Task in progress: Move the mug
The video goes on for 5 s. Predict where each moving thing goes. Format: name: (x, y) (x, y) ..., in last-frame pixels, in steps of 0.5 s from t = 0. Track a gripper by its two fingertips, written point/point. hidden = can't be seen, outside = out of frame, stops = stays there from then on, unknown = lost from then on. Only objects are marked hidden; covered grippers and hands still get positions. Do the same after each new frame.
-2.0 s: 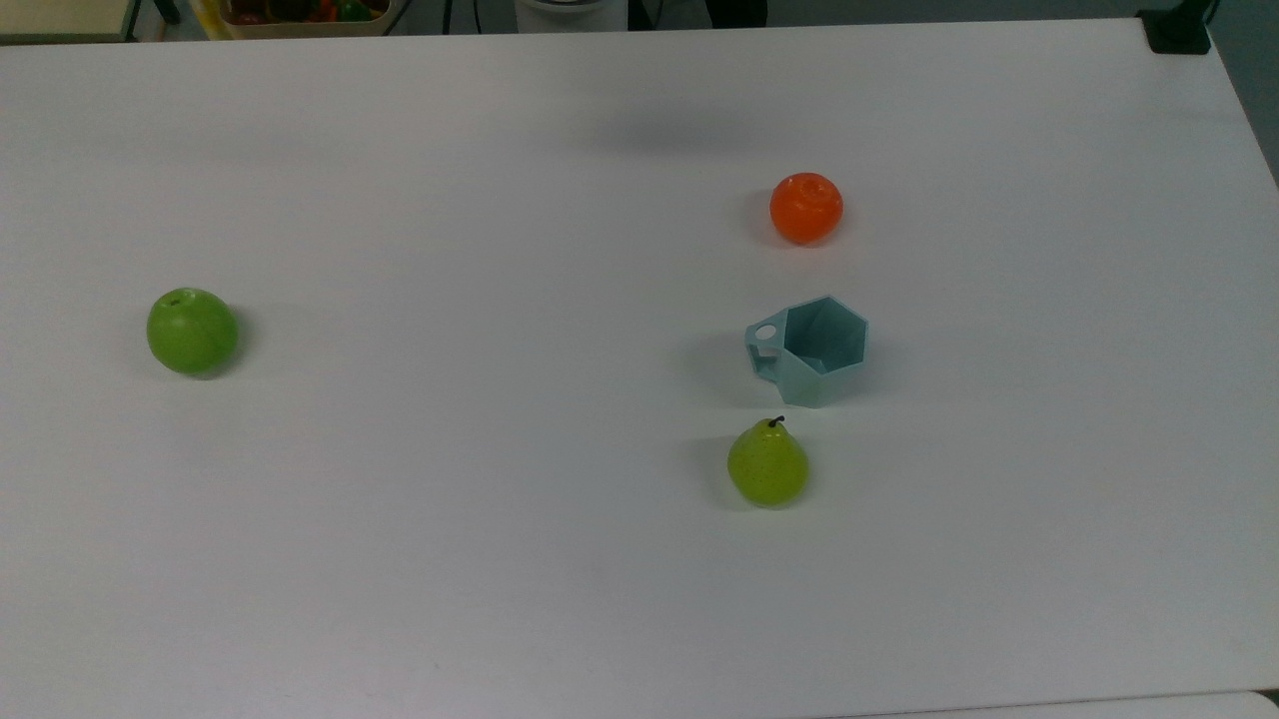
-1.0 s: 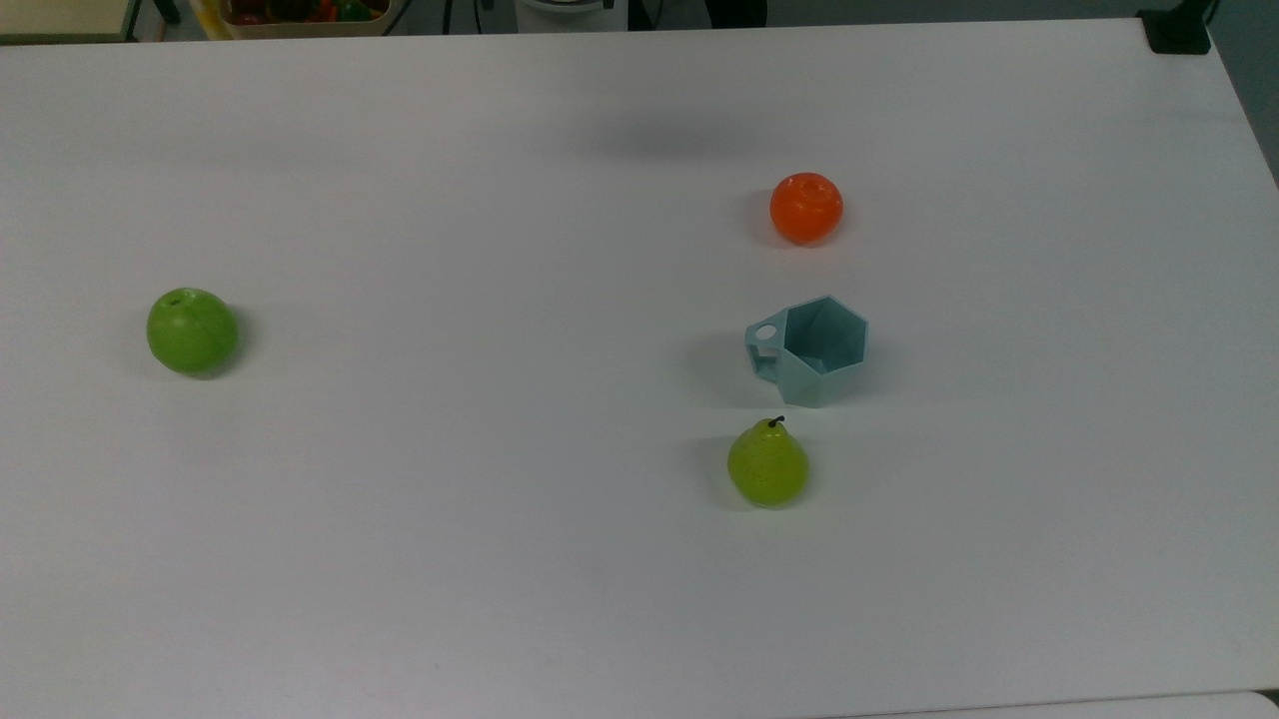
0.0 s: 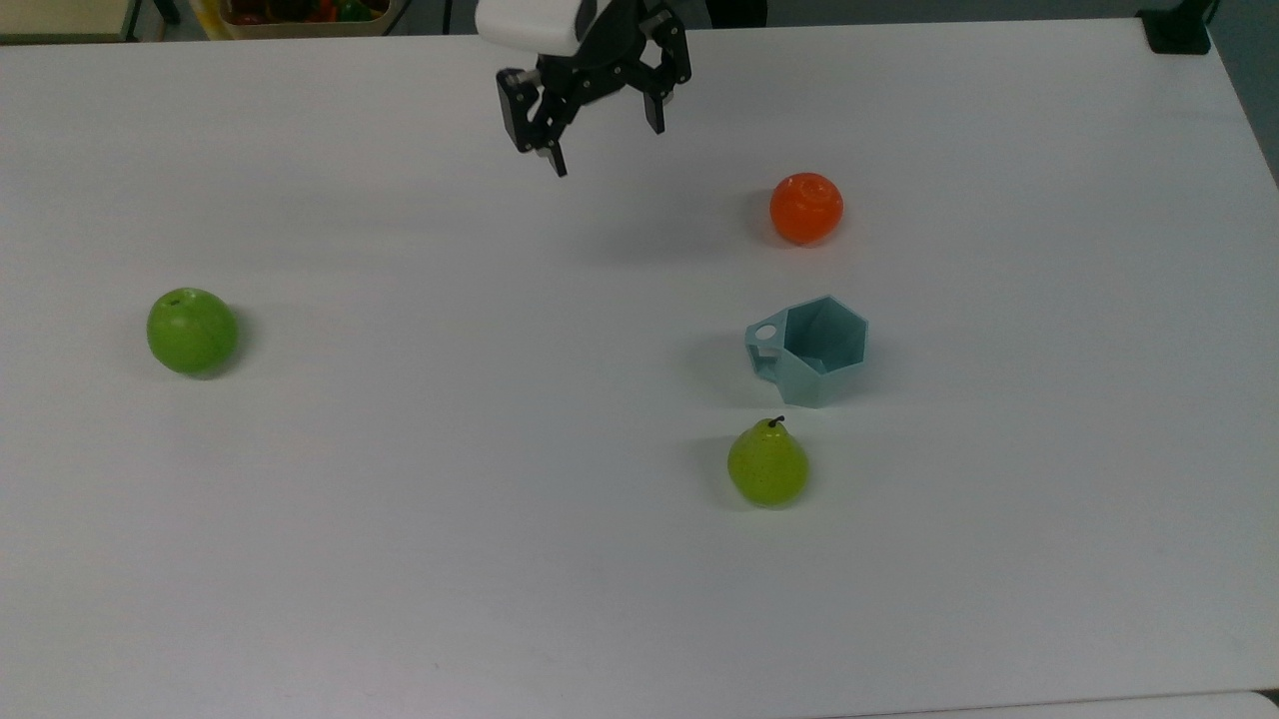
teal hexagonal mug: (809, 350) (809, 350) (809, 350) (809, 350) (809, 350) (809, 350) (809, 350) (810, 350) (812, 352) (826, 363) (836, 358)
gripper: (561, 163)/(652, 127) (605, 204)/(703, 182) (623, 216)/(722, 199) (628, 222)/(724, 197) (655, 253)/(722, 203) (648, 254)/(707, 205) (683, 292)/(725, 251) (725, 333)/(764, 291) (745, 358)/(775, 322) (755, 356)/(767, 340) (767, 353)/(779, 336)

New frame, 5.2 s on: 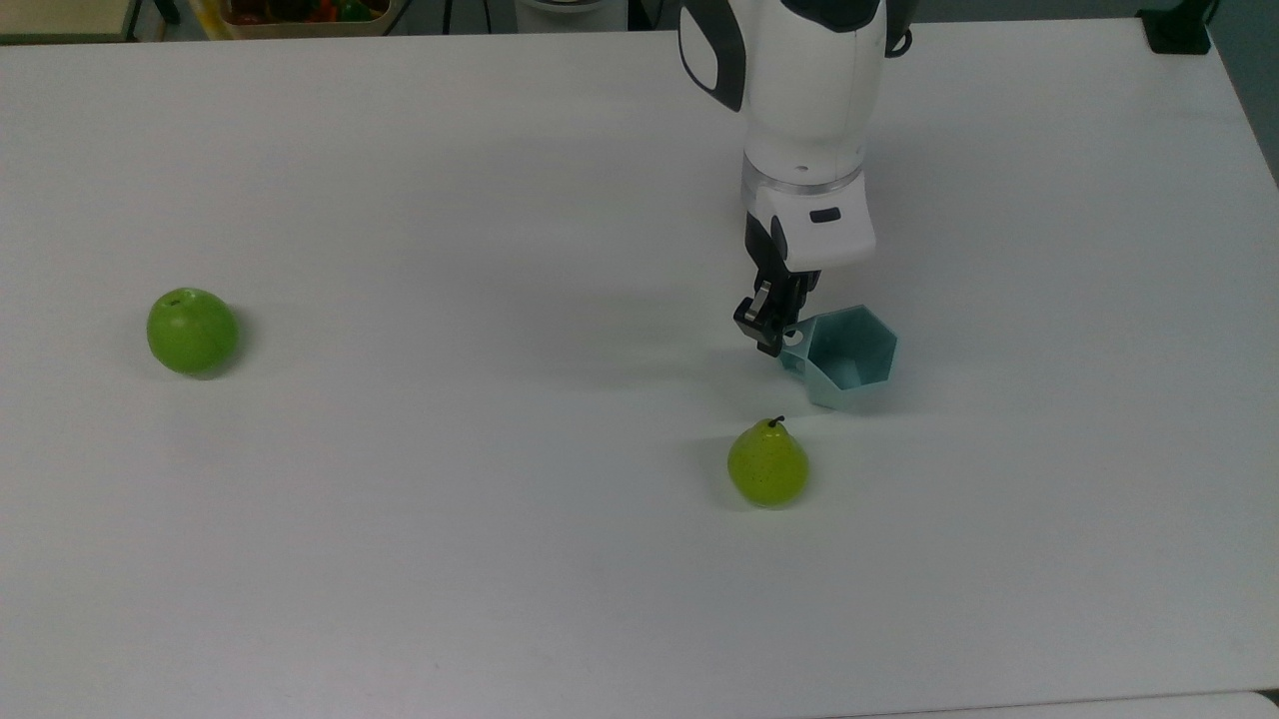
teal hexagonal mug: (841, 355) (836, 306) (786, 240) (675, 187) (583, 166) (538, 184) (504, 197) (485, 203) stops
gripper: (770, 350)/(782, 334) (763, 296)/(777, 281) (715, 208)/(737, 197) (613, 108)/(641, 105) (548, 105)/(575, 109) (520, 127)/(544, 133) (483, 139)/(505, 146) (474, 147)/(496, 154) (474, 150)/(497, 158) (456, 137)/(515, 159) (468, 86)/(552, 118)

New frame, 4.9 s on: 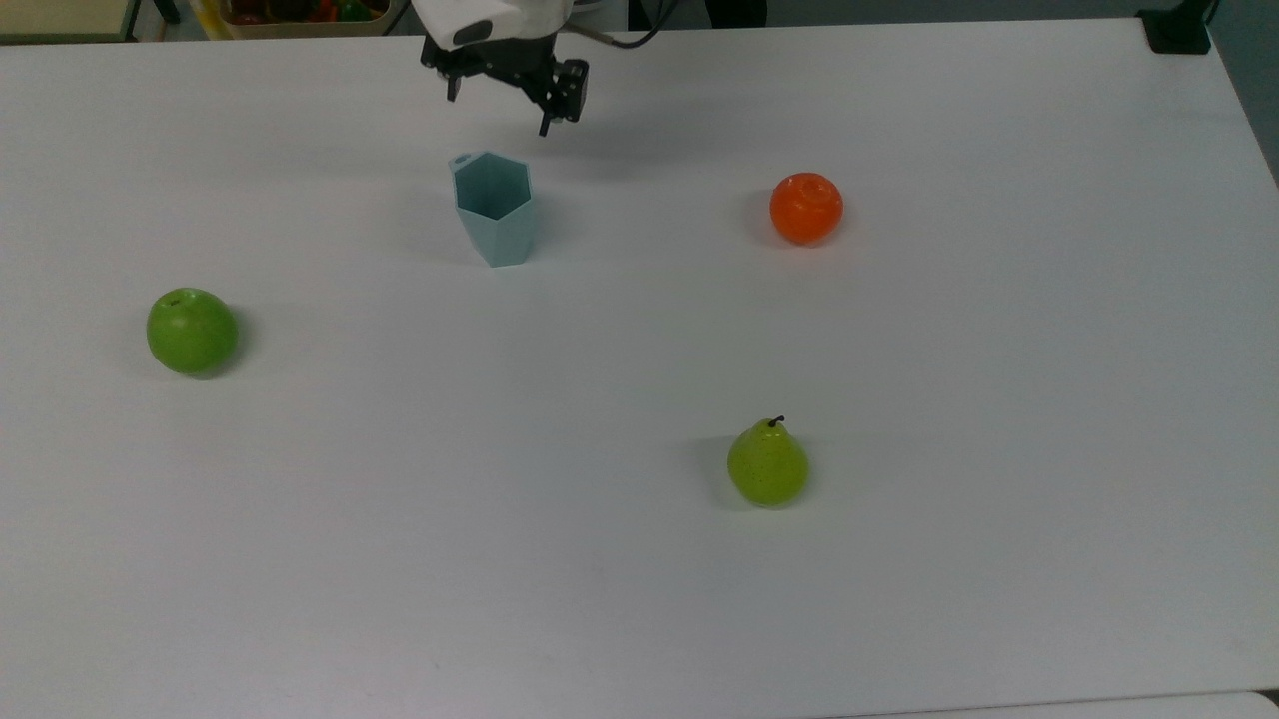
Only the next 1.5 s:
gripper: (461, 95)/(543, 127) outside/(617, 20) outside outside

